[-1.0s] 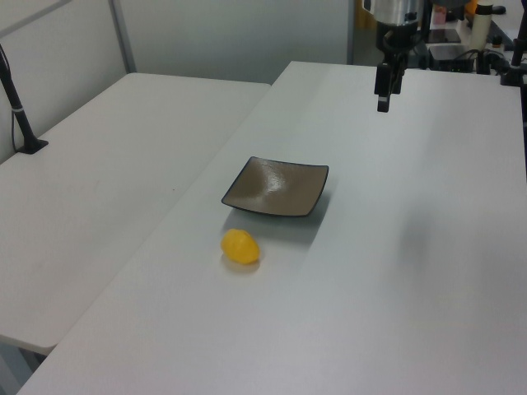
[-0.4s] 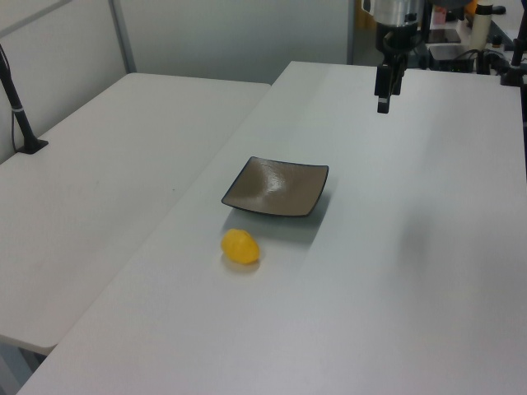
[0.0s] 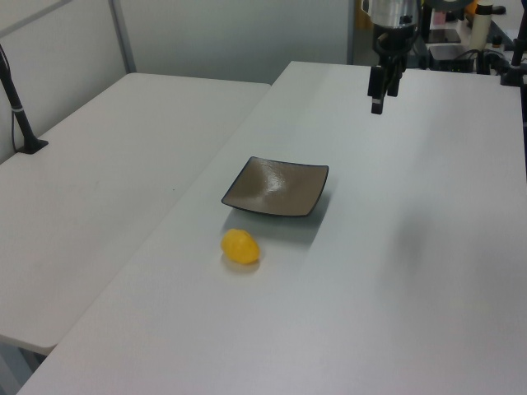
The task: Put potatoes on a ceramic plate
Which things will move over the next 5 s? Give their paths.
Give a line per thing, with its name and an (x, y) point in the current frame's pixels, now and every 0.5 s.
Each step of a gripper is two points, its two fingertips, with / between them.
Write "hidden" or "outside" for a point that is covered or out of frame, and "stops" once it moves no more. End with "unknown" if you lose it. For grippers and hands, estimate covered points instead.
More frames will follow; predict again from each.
yellow potato: (240, 247) (240, 247) (240, 247) (240, 247) (240, 247) (240, 247) (241, 247) (242, 246) (240, 234) (237, 214) (251, 190)
gripper: (393, 97)/(379, 114) (371, 97)/(348, 110) (333, 124)/(307, 136) (298, 154)/(270, 165) (271, 186)/(243, 197) (258, 216)/(231, 230) (254, 229)/(228, 245) (250, 240)/(230, 254) (248, 237)/(228, 251) (243, 214)/(222, 226) (260, 180)/(240, 191)

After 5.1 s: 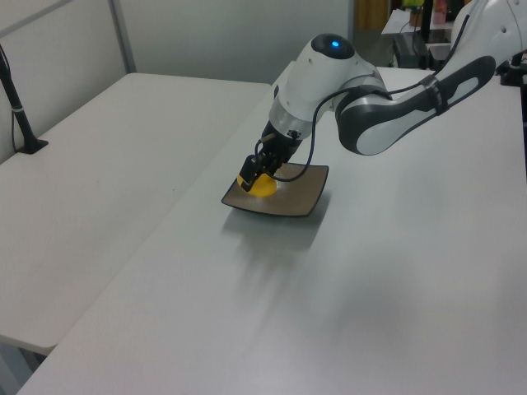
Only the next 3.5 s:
yellow potato: (257, 183) (273, 189) (282, 189) (288, 190) stops
gripper: (266, 177)/(246, 188) (280, 180)/(257, 194) (283, 172)/(258, 187) (318, 146)/(296, 165) (347, 136)/(332, 159) (387, 87)/(371, 103) (393, 76)/(380, 90) (398, 70)/(384, 83)

